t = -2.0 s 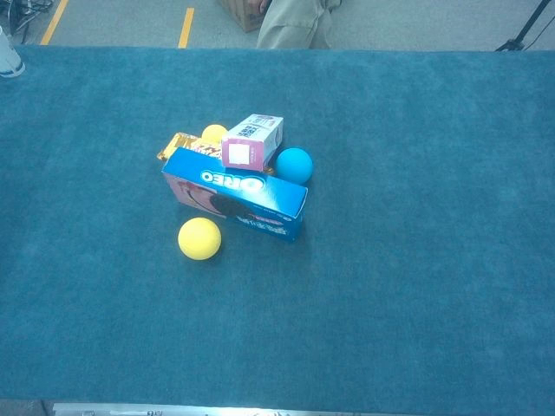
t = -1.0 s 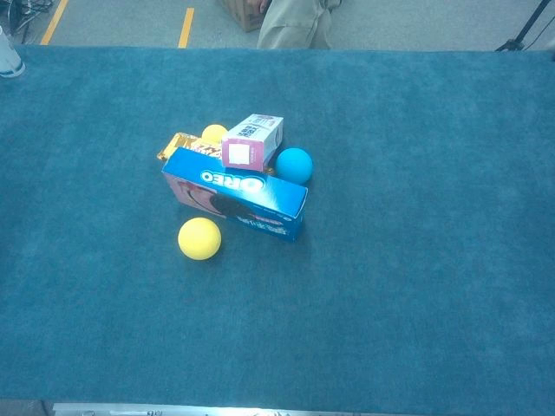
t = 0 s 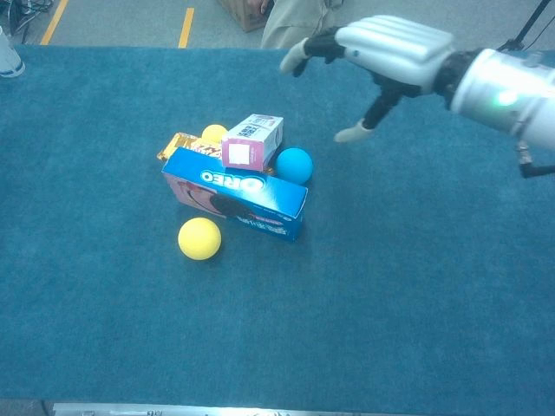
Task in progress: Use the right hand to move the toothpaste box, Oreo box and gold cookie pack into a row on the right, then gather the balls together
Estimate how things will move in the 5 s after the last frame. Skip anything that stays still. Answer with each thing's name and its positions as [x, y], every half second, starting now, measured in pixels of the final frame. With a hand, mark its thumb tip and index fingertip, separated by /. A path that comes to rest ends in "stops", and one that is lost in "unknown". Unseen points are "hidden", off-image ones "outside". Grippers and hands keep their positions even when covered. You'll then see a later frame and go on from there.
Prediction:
white and pink toothpaste box: [252, 142] [252, 142] [251, 142] [248, 143] [252, 109] [336, 100] [388, 134] [409, 133] [427, 128] [431, 133] [417, 136]
five-fingered robot hand: [336, 139]/[282, 70] [286, 139]/[232, 81] [265, 159]/[212, 114] [259, 166]/[225, 132] [262, 137]/[232, 94] [359, 121]/[318, 84] [425, 153]/[380, 120] [443, 151]/[400, 116] [454, 140]/[414, 103] [453, 136]/[412, 95] [461, 117]/[409, 58]

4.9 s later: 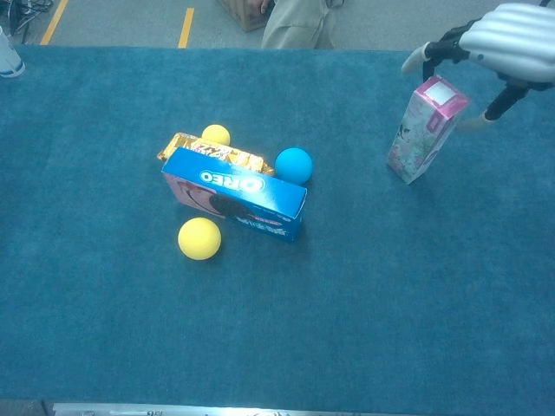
white and pink toothpaste box: [427, 130] [379, 159] [362, 186] stops
five-fingered robot hand: [457, 127]/[404, 72] [478, 77]/[431, 0] [458, 92]/[409, 16] [417, 127]/[357, 53] [374, 154]/[308, 83] [340, 202]/[269, 145] [328, 242]/[253, 200] [332, 252]/[260, 216] [334, 235]/[265, 195] [321, 251]/[247, 216] [332, 245]/[261, 212]

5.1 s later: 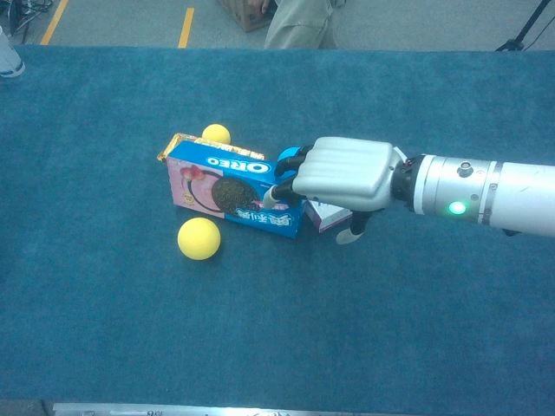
blue and pink Oreo box: [236, 188] [238, 185] [238, 185] [238, 185] [238, 185] [237, 187] [237, 189] [235, 180] [246, 155] [308, 115] [367, 89]
blue ball: [295, 166] [297, 165] [297, 165] [297, 165] [296, 165] [294, 167] [294, 167] [299, 160] [302, 156] stops
five-fingered robot hand: [337, 241]/[267, 207] [343, 216]/[280, 175] [331, 197]/[277, 146] [309, 185]/[261, 130] [299, 185]/[258, 137] [287, 193]/[247, 145] [273, 187]/[249, 156] [265, 174]/[260, 155] [277, 148]/[280, 132] [342, 110]/[347, 93] [397, 83]/[404, 66]

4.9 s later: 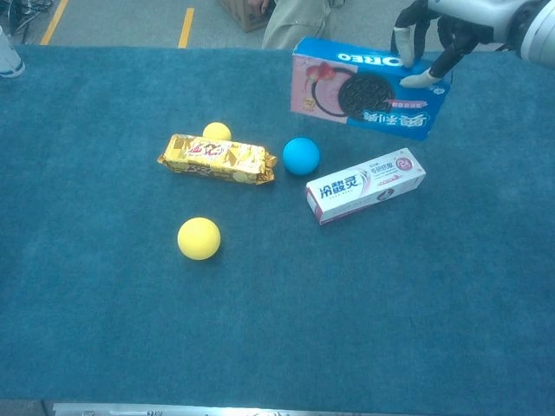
blue and pink Oreo box: [369, 88] [359, 90] [354, 101] [358, 108] [361, 105] stops
blue ball: [301, 156] [301, 156] [301, 156] [301, 156] [299, 156] [298, 156] [297, 156] [298, 158] [297, 157] [278, 145] [231, 137]
five-fingered robot hand: [401, 83]/[408, 66] [384, 84]/[390, 68] [379, 85]/[369, 54] [382, 64]/[356, 19] [346, 88]/[308, 33] [328, 135]/[284, 81] [318, 159]/[282, 113] [312, 168]/[285, 133] [306, 171]/[287, 141] [287, 161]/[267, 127] [244, 155]/[218, 118]

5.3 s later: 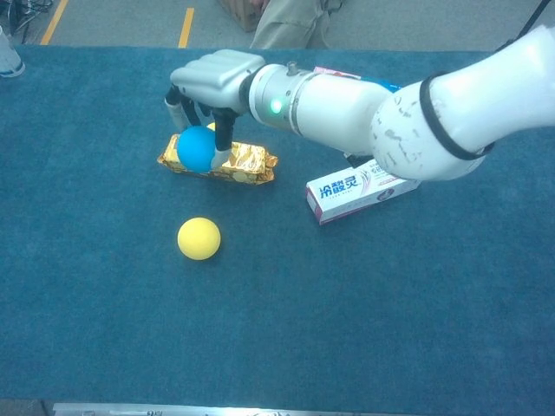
blue ball: [199, 149] [209, 171] [212, 180] [202, 188] [182, 185] [186, 185] [190, 185] stops
five-fingered robot hand: [212, 167]/[184, 131] [225, 187]/[193, 155] [228, 193]/[195, 161] [235, 191]/[189, 152] [260, 178]/[211, 132] [283, 179]/[239, 132] [278, 186]/[240, 140] [263, 185]/[230, 136] [256, 181]/[229, 138] [252, 176]/[228, 138] [249, 168]/[226, 135]

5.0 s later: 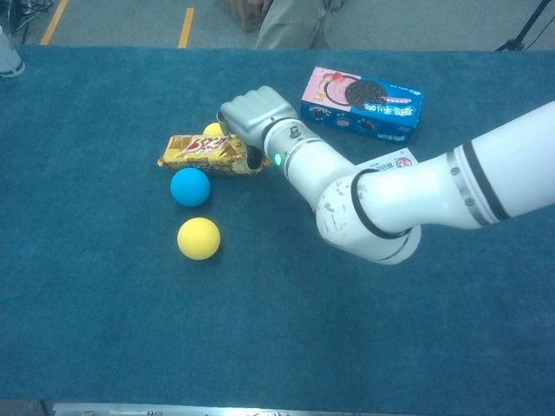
gold cookie pack: [214, 155] [249, 146] [269, 166] [269, 166] [269, 166] [269, 166] [270, 165] [283, 154] [318, 129] [367, 128] [377, 137]
small yellow ball: [217, 136] [223, 128] [225, 126] [223, 127] [218, 132] [216, 135] stops
five-fingered robot hand: [249, 168]/[226, 135] [264, 120]/[259, 111] [338, 107]/[331, 97] [310, 156]/[277, 109] [288, 182]/[257, 134] [282, 183]/[254, 143] [277, 180]/[257, 148] [288, 160]/[271, 135] [323, 134]/[306, 107] [370, 130]/[351, 98] [376, 128]/[349, 82]

